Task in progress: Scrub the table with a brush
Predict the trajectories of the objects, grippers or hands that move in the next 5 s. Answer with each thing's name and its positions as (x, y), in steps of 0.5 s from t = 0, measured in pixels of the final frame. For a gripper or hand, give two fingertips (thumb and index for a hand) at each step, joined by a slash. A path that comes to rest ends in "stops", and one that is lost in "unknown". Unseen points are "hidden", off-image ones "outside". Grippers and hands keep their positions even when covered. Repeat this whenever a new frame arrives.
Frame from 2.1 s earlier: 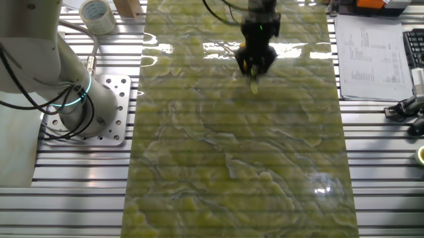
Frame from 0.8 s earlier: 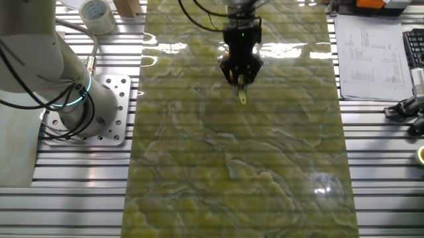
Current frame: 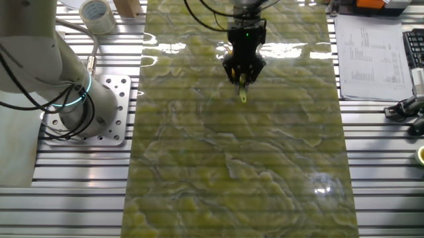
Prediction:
yellow sponge brush with green handle: (241, 69) (239, 55) (237, 45) (235, 44) (233, 49) (237, 58) (243, 66) (255, 67) (260, 67) (243, 67) (226, 64)
gripper: (239, 92)/(243, 92) (236, 77)/(239, 77) (234, 64)/(238, 64) (232, 65)/(235, 65) (228, 76)/(231, 77) (225, 88)/(229, 87) (240, 90)/(244, 90) (258, 89)/(262, 89) (258, 90)/(261, 89) (233, 90)/(236, 90) (221, 87)/(224, 87)

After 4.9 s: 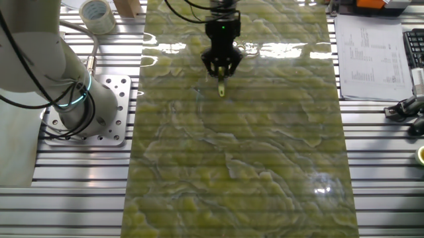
yellow sponge brush with green handle: (222, 65) (240, 63) (262, 61) (263, 61) (243, 60) (227, 59) (229, 53) (248, 48) (257, 50) (256, 56) (254, 61)
gripper: (219, 88)/(222, 88) (235, 86)/(239, 85) (260, 84)/(264, 84) (260, 84)/(263, 84) (239, 84)/(243, 84) (218, 82)/(222, 82) (225, 75)/(228, 75) (247, 69)/(250, 70) (255, 72)/(259, 72) (255, 78)/(259, 78) (253, 81)/(259, 81)

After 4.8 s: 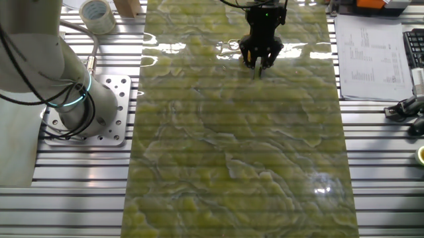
yellow sponge brush with green handle: (255, 59) (253, 63) (250, 68) (250, 69) (250, 69) (257, 56) (266, 46) hidden hidden (249, 13) hidden
human hand: outside outside outside outside (244, 78)/(254, 81) (253, 63)/(263, 66) (269, 40)/(277, 44) outside outside outside outside
gripper: (254, 79)/(258, 79) (253, 84)/(261, 84) (247, 84)/(270, 86) (258, 83)/(275, 88) (272, 84)/(272, 84) (275, 82)/(275, 82) (278, 89)/(278, 89) (286, 120)/(286, 120) (285, 111)/(285, 111) (285, 107)/(285, 107) (288, 109)/(288, 109)

